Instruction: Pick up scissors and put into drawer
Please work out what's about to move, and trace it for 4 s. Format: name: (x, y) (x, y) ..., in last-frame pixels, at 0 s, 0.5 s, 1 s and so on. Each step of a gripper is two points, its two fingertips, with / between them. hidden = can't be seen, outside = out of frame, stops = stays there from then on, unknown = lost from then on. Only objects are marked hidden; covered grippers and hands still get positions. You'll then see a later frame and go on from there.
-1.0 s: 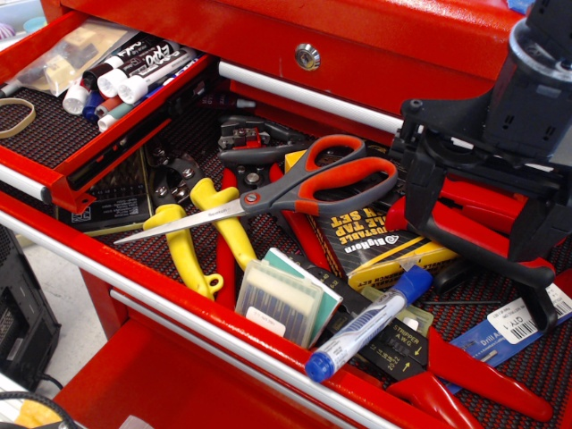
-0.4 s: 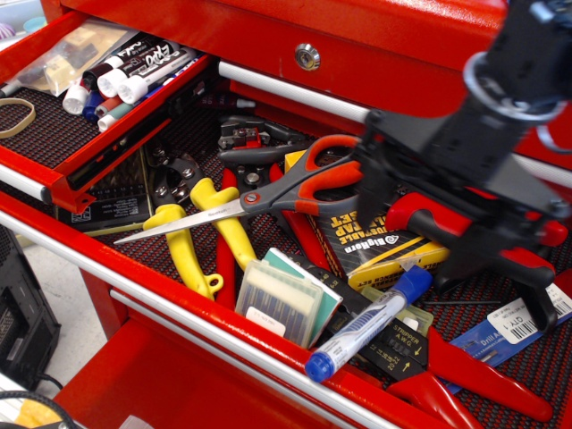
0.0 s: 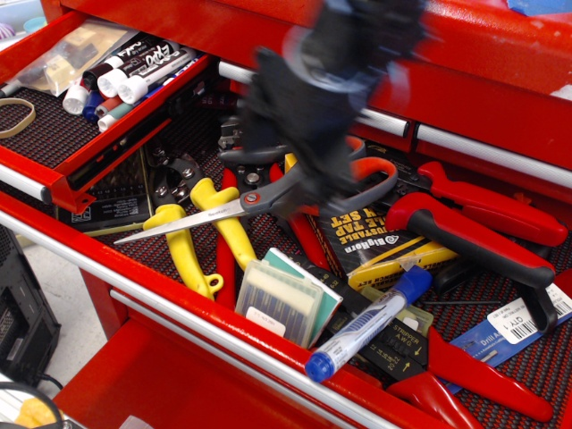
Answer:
gray and orange scissors: (282, 191) (282, 191) (282, 191) (282, 191) (282, 191) (277, 160) (238, 114) (116, 56) (45, 44)
black robot gripper: (248, 167)/(294, 214) (209, 153)/(234, 199) (223, 164)/(246, 211) (242, 180)/(261, 224) (255, 210)/(271, 251) (249, 181)/(265, 209) (211, 136)/(227, 155) (92, 79)/(101, 97) (25, 66)/(32, 83)

